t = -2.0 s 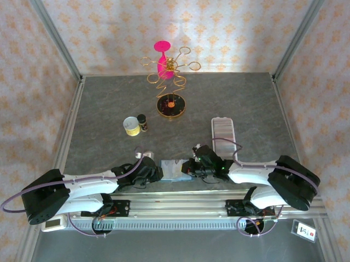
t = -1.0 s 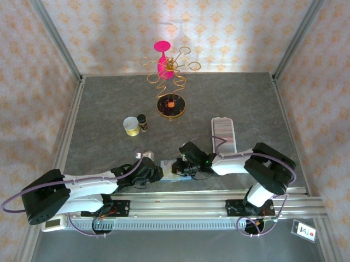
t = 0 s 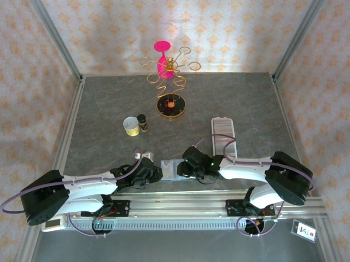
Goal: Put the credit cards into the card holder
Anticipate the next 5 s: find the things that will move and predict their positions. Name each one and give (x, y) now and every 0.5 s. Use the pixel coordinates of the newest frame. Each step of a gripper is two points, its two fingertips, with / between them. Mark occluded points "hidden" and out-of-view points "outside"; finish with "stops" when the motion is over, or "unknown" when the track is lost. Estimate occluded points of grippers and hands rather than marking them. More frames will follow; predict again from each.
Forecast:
robot's left gripper: (158, 173)/(162, 172) (158, 174)/(160, 173) (158, 174)/(159, 173) (156, 174)/(158, 173) (152, 171)/(155, 170) (162, 170)/(166, 170) (165, 173)/(168, 173) (165, 174)/(168, 174) (164, 173)/(167, 173) stops
robot's right gripper: (180, 171)/(187, 173) (170, 169)/(178, 171) (161, 168)/(167, 171) (149, 159)/(154, 161) (168, 134)/(177, 131) (225, 152)/(232, 135) (229, 160)/(231, 143) (228, 162)/(229, 145) (228, 159)/(228, 150) (229, 156)/(229, 153) (230, 156)/(230, 156)

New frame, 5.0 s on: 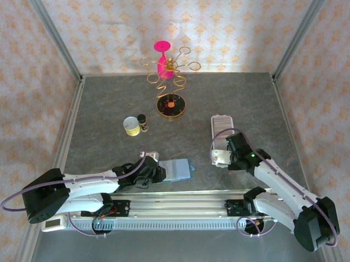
white credit card: hidden (213, 148) (200, 134) (183, 156) (178, 164) (177, 166) (174, 169) (169, 169) (166, 169) stops
robot's left gripper: (163, 173)/(166, 173) (159, 172)/(162, 171) (152, 170)/(159, 168) (153, 171)/(159, 170) (155, 173)/(160, 172) stops
robot's right gripper: (230, 156)/(230, 156) (226, 152)/(226, 152) (206, 133)/(206, 133) (184, 162)/(184, 162) (181, 167)/(181, 167) (179, 169)/(179, 169) (177, 172)/(177, 172) (173, 172)/(173, 172) (169, 172)/(169, 172) (172, 167)/(178, 168) (178, 171)/(186, 172)

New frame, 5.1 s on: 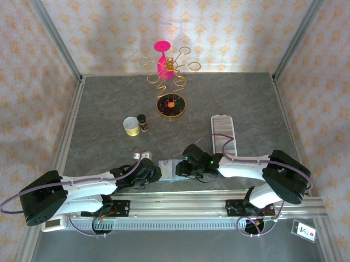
robot's left gripper: (157, 172)/(160, 172) (157, 173)/(160, 172) (157, 173)/(158, 173) (157, 173)/(157, 173) (154, 173)/(156, 173) (148, 166)/(154, 165) (153, 169)/(160, 168) (154, 169)/(161, 168) stops
robot's right gripper: (178, 172)/(185, 173) (170, 170)/(178, 172) (164, 167)/(171, 170) (153, 164)/(160, 166) (168, 138)/(176, 138) (220, 144)/(227, 131) (230, 157)/(232, 142) (228, 157)/(229, 143) (226, 158)/(227, 147) (227, 156)/(227, 151) (227, 156)/(228, 152)

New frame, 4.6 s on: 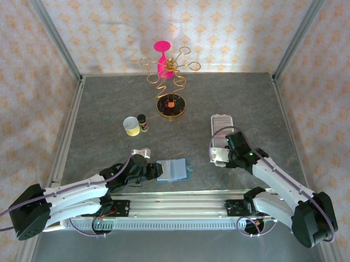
white credit card: hidden hidden hidden hidden hidden hidden (221, 160) (213, 143) (199, 134) (184, 157) (177, 163)
robot's right gripper: (227, 156)/(227, 152) (227, 156)/(228, 151) (225, 157)/(226, 145) (224, 157)/(224, 148) (225, 155)/(225, 152) (226, 154)/(226, 154) (227, 154)/(227, 154) (220, 139)/(220, 139) (201, 135)/(201, 135) (186, 161)/(186, 161) (178, 164)/(178, 164)

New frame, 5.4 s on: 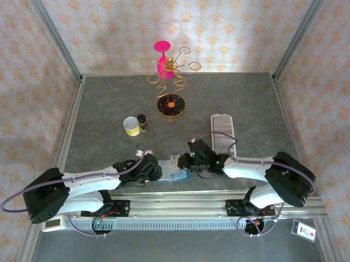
white credit card: (174, 164) (173, 166) (173, 168) (173, 168) (172, 168) (172, 169) (171, 169) (170, 170) (168, 170) stops
robot's right gripper: (178, 163)/(178, 163) (177, 165)/(177, 165) (176, 167)/(176, 167) (174, 169)/(174, 169) (175, 168)/(175, 168) (178, 168)/(178, 168) (176, 170)/(176, 170) stops

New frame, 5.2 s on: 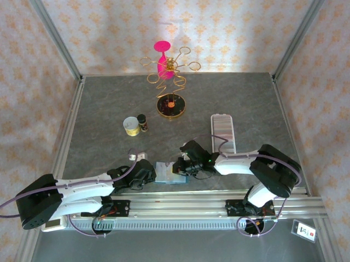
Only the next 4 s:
robot's right gripper: (173, 171)/(173, 171) (171, 171)/(171, 171) (171, 171)/(172, 171) (168, 171)/(169, 172) (173, 167)/(179, 169) (179, 170)/(187, 172) (178, 172)/(186, 174) (174, 171)/(182, 173) (172, 169)/(180, 171)

